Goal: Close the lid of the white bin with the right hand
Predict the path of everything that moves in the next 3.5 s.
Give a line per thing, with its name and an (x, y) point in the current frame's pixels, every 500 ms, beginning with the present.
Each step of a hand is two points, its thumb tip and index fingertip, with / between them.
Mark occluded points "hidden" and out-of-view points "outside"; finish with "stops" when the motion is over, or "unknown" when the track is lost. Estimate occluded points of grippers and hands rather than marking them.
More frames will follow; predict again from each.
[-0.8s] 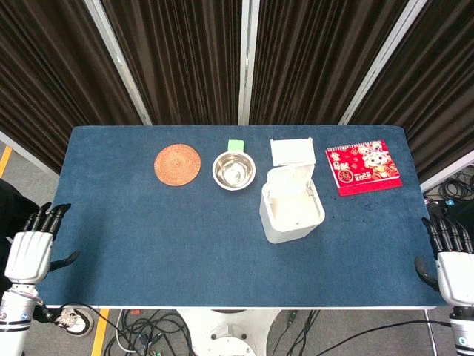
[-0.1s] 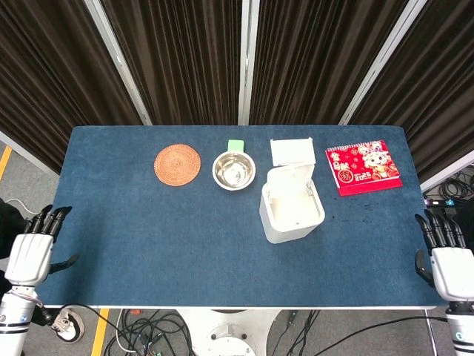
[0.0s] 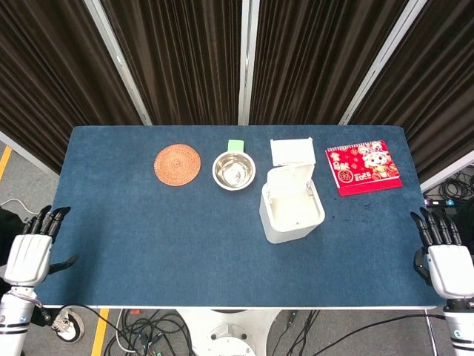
right hand: (422, 248)/(411, 213) (388, 217)/(368, 177) (333, 180)/(306, 147) (318, 187)/(292, 158) (309, 199)/(283, 173) (317, 226)/(289, 198) (317, 232)/(290, 207) (316, 232)/(290, 207)

